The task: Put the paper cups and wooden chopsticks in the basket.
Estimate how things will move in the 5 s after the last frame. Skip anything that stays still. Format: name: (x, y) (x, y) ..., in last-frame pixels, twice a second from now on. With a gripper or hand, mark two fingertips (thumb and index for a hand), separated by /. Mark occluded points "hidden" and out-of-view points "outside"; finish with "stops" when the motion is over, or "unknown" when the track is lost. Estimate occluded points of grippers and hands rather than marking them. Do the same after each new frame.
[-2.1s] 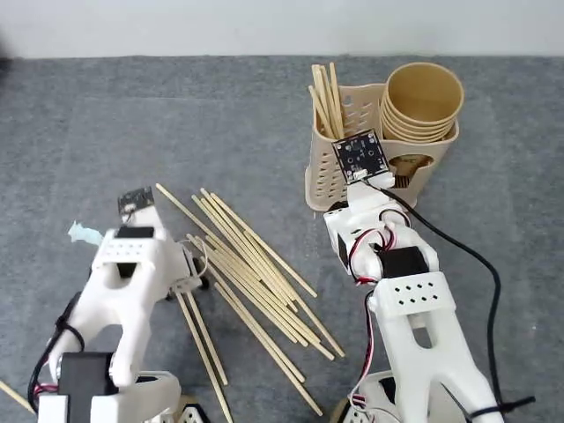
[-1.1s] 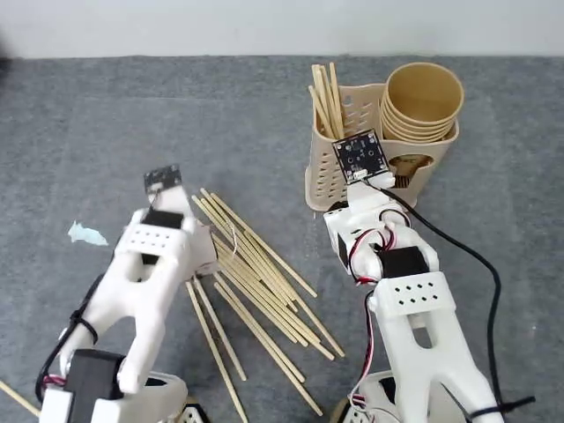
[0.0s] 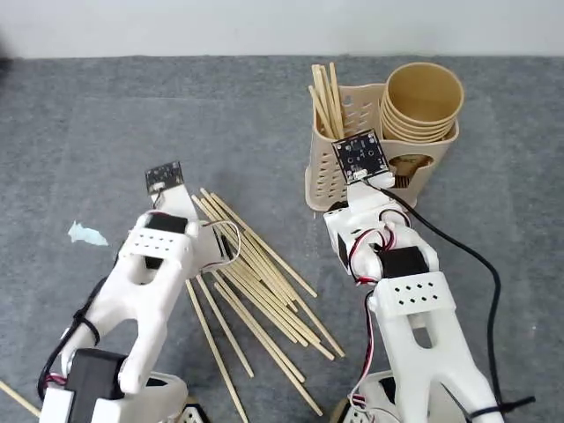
wooden chopstick: (219, 316) (219, 316) (218, 318) (213, 322) (216, 221) (236, 132) (316, 93) (333, 85) (334, 117) stops
left gripper: (189, 271)/(220, 262) (190, 287)/(220, 277) (195, 288)/(218, 279) (199, 288)/(207, 286) (202, 191)/(210, 188) (220, 92)/(228, 91) (292, 10)/(302, 14) (313, 19)/(332, 17) (232, 53)/(259, 46) (146, 110)/(163, 103) (123, 161)/(142, 154)
right gripper: (336, 205)/(351, 202) (336, 205)/(351, 202) (336, 205)/(351, 202) (336, 205)/(351, 202) (347, 222)/(362, 218) (359, 234)/(373, 231) (372, 229)/(386, 227) (372, 227)/(386, 226) (362, 232)/(376, 230) (330, 245)/(344, 241) (299, 257)/(313, 250)

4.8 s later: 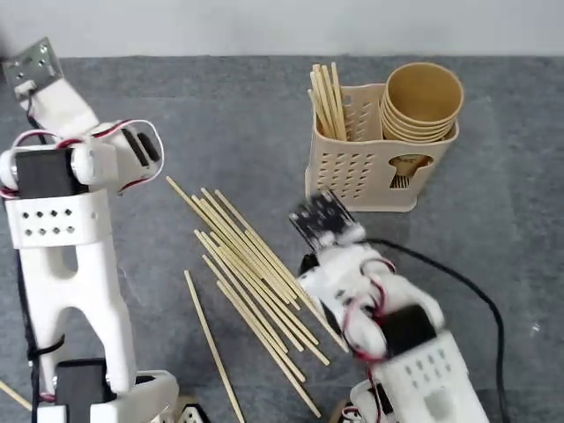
wooden chopstick: (264, 246) (264, 246) (264, 246) (264, 246) (262, 247) (257, 248) (251, 249) (248, 244) (243, 238) (251, 237) (257, 227)
wooden chopstick: (24, 403) (24, 403) (24, 403) (24, 403) (24, 403) (24, 403) (24, 403) (20, 410) (69, 356) (136, 280) (145, 268)
left gripper: (126, 145)/(145, 138) (119, 185)/(138, 178) (112, 225)/(130, 217) (105, 264)/(123, 256) (115, 279)/(132, 272) (117, 283)/(135, 277) stops
right gripper: (306, 256)/(319, 250) (290, 258)/(305, 249) (274, 259)/(290, 248) (258, 261)/(276, 247) (260, 259)/(277, 245) (257, 264)/(275, 249) (253, 270)/(271, 256) (251, 262)/(267, 249) (247, 251)/(260, 243) (257, 248)/(265, 243) (259, 235)/(266, 229)
human hand: outside outside outside outside outside outside (3, 398)/(0, 389) (4, 417)/(10, 403) outside (81, 307)/(72, 285) (10, 399)/(0, 388)

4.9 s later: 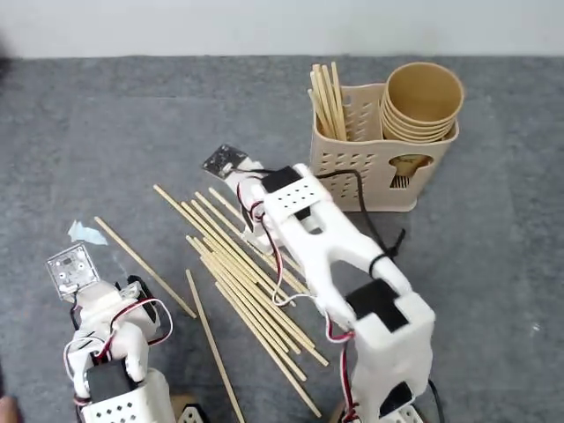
wooden chopstick: (259, 236) (250, 191) hidden (354, 71) (354, 72) (355, 74) (349, 86) (333, 115) stops
left gripper: (117, 283)/(135, 277) (117, 283)/(135, 277) (117, 283)/(135, 277) (117, 283)/(135, 277) (117, 283)/(135, 277) (117, 283)/(135, 277) (117, 283)/(135, 277) (117, 283)/(135, 277) (120, 282)/(138, 276) (125, 286)/(143, 281) (126, 289)/(144, 285)
right gripper: (260, 243)/(267, 238) (253, 200)/(261, 194) (261, 116)/(270, 111) (304, 34)/(317, 29) (334, 25)/(348, 22) (342, 55)/(356, 52) (346, 96)/(363, 94) (342, 157)/(368, 152) (288, 238)/(308, 226) (263, 274)/(283, 258) (260, 282)/(280, 265)

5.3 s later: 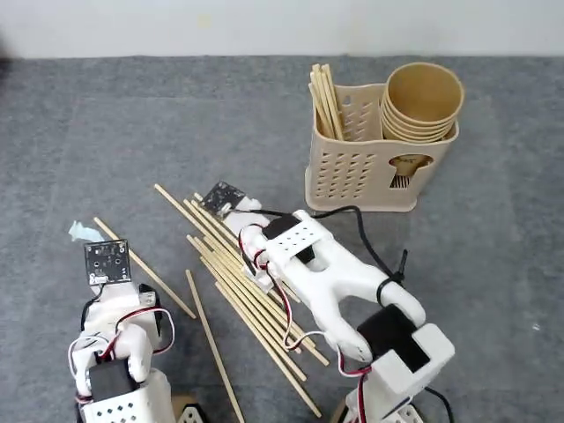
wooden chopstick: (302, 293) (294, 299) (294, 270) (308, 183) (327, 82) hidden hidden (344, 88) (336, 115) stops
left gripper: (126, 289)/(144, 285) (126, 289)/(144, 285) (126, 289)/(144, 285) (126, 289)/(144, 285) (126, 289)/(144, 285) (126, 289)/(144, 285) (126, 289)/(144, 285) (126, 289)/(144, 285) (118, 284)/(136, 279) (97, 271)/(115, 266) (92, 257)/(112, 251)
right gripper: (264, 282)/(283, 265) (266, 279)/(275, 272) (259, 248)/(267, 241) (272, 156)/(282, 150) (291, 50)/(303, 43) (313, 12)/(326, 9) (330, 11)/(343, 10) (334, 58)/(351, 56) (326, 136)/(349, 130) (314, 211)/(335, 203) (308, 256)/(326, 246)

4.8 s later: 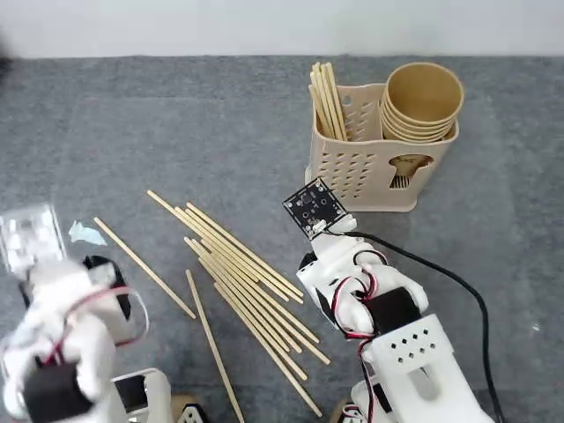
wooden chopstick: (145, 268) (145, 268) (145, 268) (145, 268) (150, 261) (153, 260) (155, 261) (155, 261) (159, 258) (159, 241) (193, 165)
left gripper: (85, 263)/(102, 258) (104, 247)/(126, 240) (121, 264)/(145, 254) (132, 263)/(165, 251) (139, 257)/(156, 251) (136, 223)/(147, 220) (125, 220)/(140, 216) (135, 255)/(165, 244) (150, 251)/(165, 246) (151, 228)/(160, 226) (185, 151)/(195, 149)
right gripper: (308, 256)/(326, 246) (308, 256)/(326, 246) (308, 258)/(326, 249) (296, 265)/(314, 255) (296, 265)/(314, 255) (309, 258)/(326, 249) (320, 254)/(337, 246) (320, 255)/(337, 247) (320, 255)/(337, 247) (320, 255)/(337, 247) (340, 245)/(358, 239)

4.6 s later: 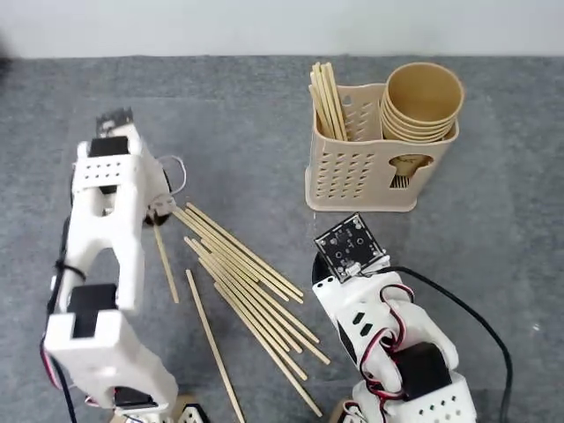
wooden chopstick: (159, 237) (202, 147) (246, 57) (322, 68) (334, 115) stops
left gripper: (150, 223)/(159, 221) (194, 133)/(204, 131) (238, 42)/(248, 41) (315, 33)/(326, 33) (316, 62)/(362, 65) (176, 108)/(199, 102) (164, 234)/(179, 232) (175, 286)/(188, 285) (181, 293)/(223, 285) (187, 284)/(198, 281) (190, 281)/(199, 279)
right gripper: (320, 255)/(337, 247) (345, 242)/(363, 237) (370, 230)/(388, 228) (378, 226)/(395, 225) (380, 225)/(397, 225) (372, 226)/(389, 226) (367, 226)/(384, 226) stops

